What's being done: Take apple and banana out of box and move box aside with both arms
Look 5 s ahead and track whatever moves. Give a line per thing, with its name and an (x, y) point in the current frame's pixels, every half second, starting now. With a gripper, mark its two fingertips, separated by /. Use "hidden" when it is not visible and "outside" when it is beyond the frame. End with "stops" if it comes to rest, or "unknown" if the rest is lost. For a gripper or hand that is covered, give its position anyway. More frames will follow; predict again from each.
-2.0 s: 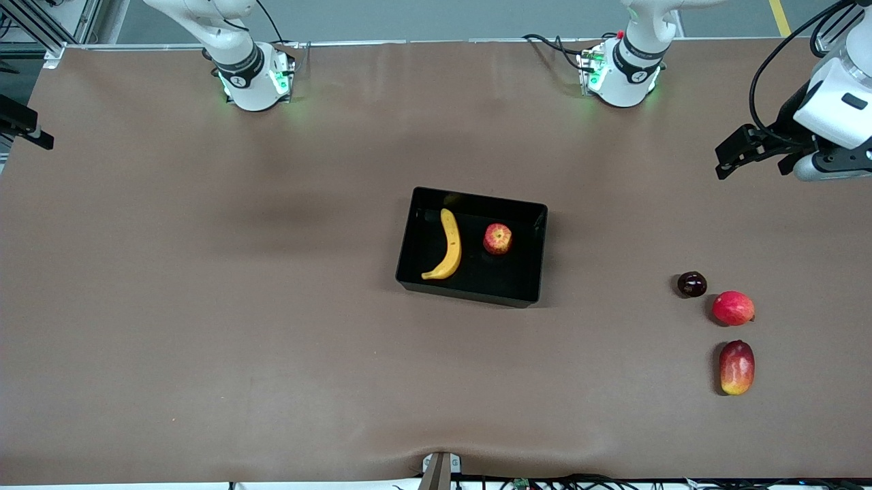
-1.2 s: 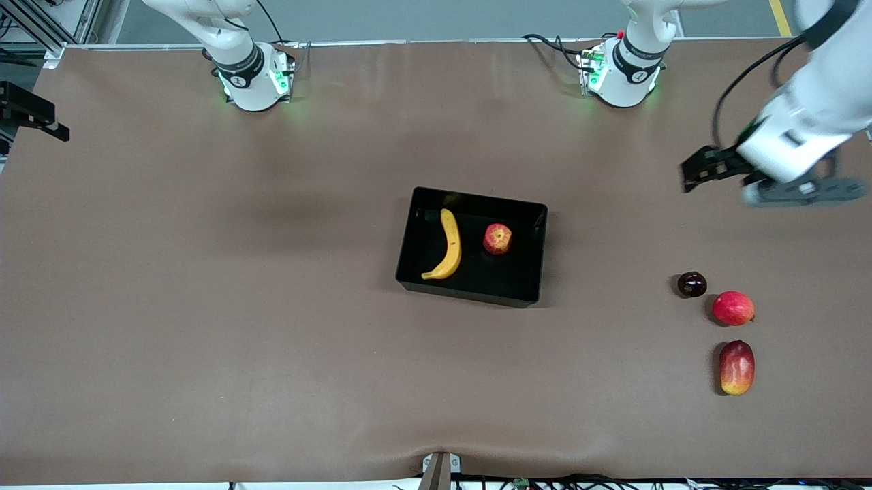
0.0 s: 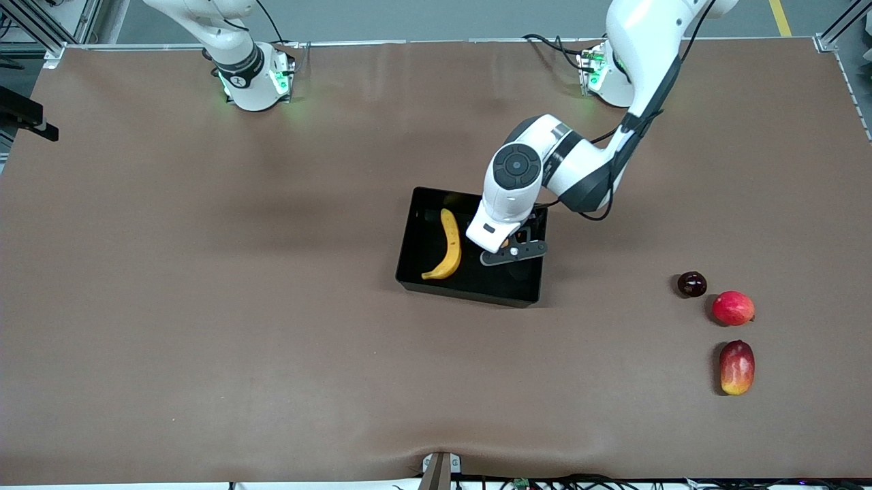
red-yellow apple: hidden hidden hidden hidden (617, 293) (642, 305) (658, 317) stops
robot's left gripper: (479, 240)/(517, 233) (479, 239)/(514, 233) (481, 244)/(508, 239) (484, 253)/(513, 247) (552, 278)/(586, 274) (627, 305)/(659, 304) (643, 323)/(673, 322) (643, 324)/(674, 321) (632, 320)/(672, 318) (533, 284)/(573, 282) (459, 250)/(498, 251)
robot's right gripper: outside/(56, 136) outside/(55, 136) (1, 149)/(57, 139) (9, 156)/(63, 146) stops

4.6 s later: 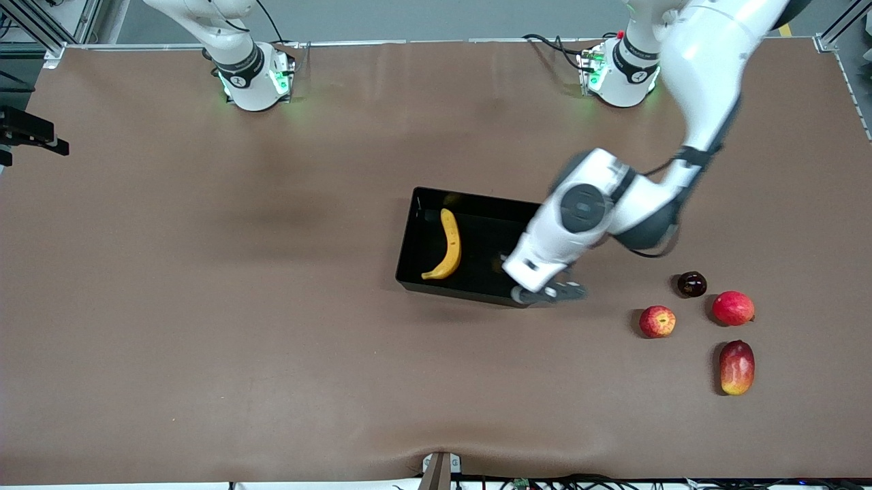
yellow banana: (446, 246) (446, 246) (446, 246) (442, 250) (448, 253) (505, 271) (591, 301) (675, 330) (678, 341) (681, 353) (682, 360)
robot's left gripper: (507, 272)/(547, 270) (449, 249)/(487, 251) (436, 252)/(471, 255) (442, 255)/(456, 257) (445, 260)/(459, 261) (498, 277)/(514, 278) (601, 315)/(618, 319) (676, 341)/(693, 349) (689, 363)/(705, 373) (688, 370)/(702, 380) (679, 368)/(694, 377)
robot's right gripper: (13, 160)/(66, 150) (13, 160)/(66, 150) (17, 166)/(69, 156) (32, 176)/(82, 166) (64, 193)/(108, 183) (164, 195)/(207, 191) (265, 206)/(310, 202) (321, 233)/(363, 231) (374, 246)/(412, 243) (391, 253)/(415, 251) (408, 248)/(411, 248)

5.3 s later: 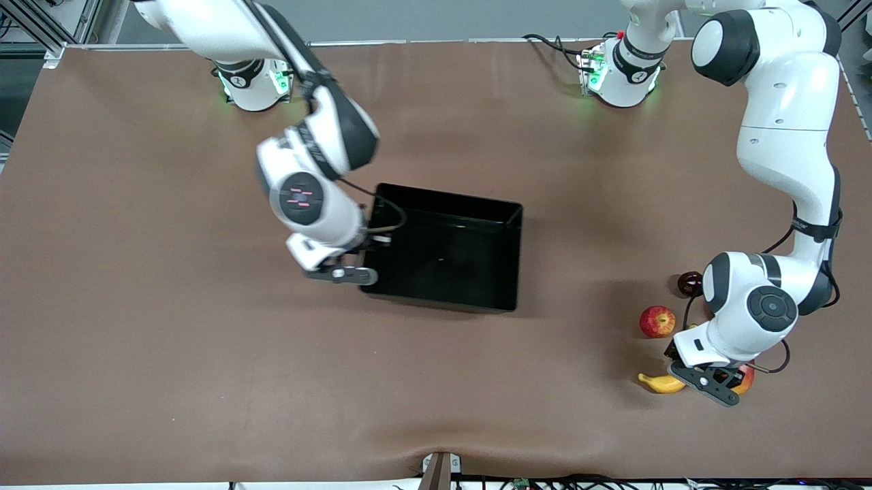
black rectangular box: (443, 248) (355, 240) (267, 235) (203, 238) (207, 238) stops
robot's left gripper: (674, 365)/(705, 382) (691, 350)/(737, 369) (695, 315)/(746, 326) (718, 273)/(775, 279) (743, 244)/(807, 248) (745, 209)/(809, 212) (729, 188)/(790, 189) (718, 182)/(777, 180) stops
robot's right gripper: (369, 246)/(371, 246) (271, 236)/(274, 236) (182, 226)/(184, 227) (132, 235)/(134, 235) (142, 238)/(144, 238) (149, 236)/(152, 236) (125, 231)/(149, 230) (22, 238)/(64, 235) (14, 249)/(65, 234) (56, 147)/(111, 145) (81, 122)/(132, 133)

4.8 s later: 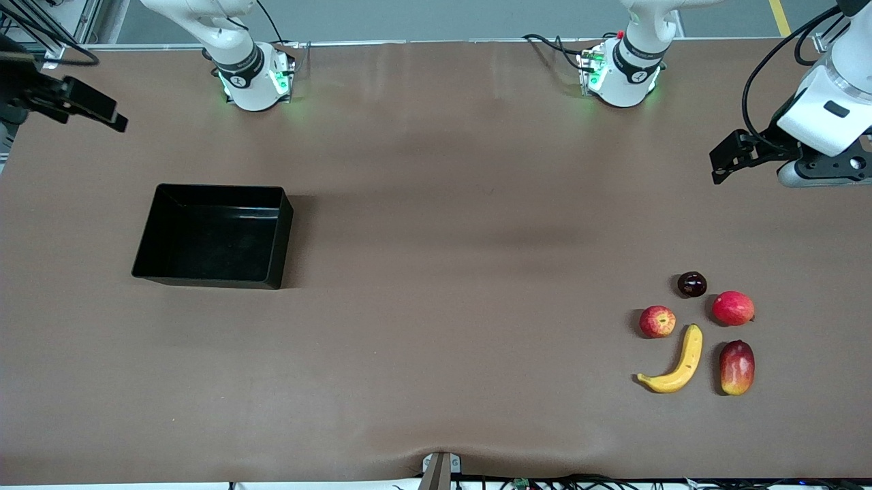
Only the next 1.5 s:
robot's right gripper: (72, 118)/(125, 126) (62, 133)/(118, 139) stops

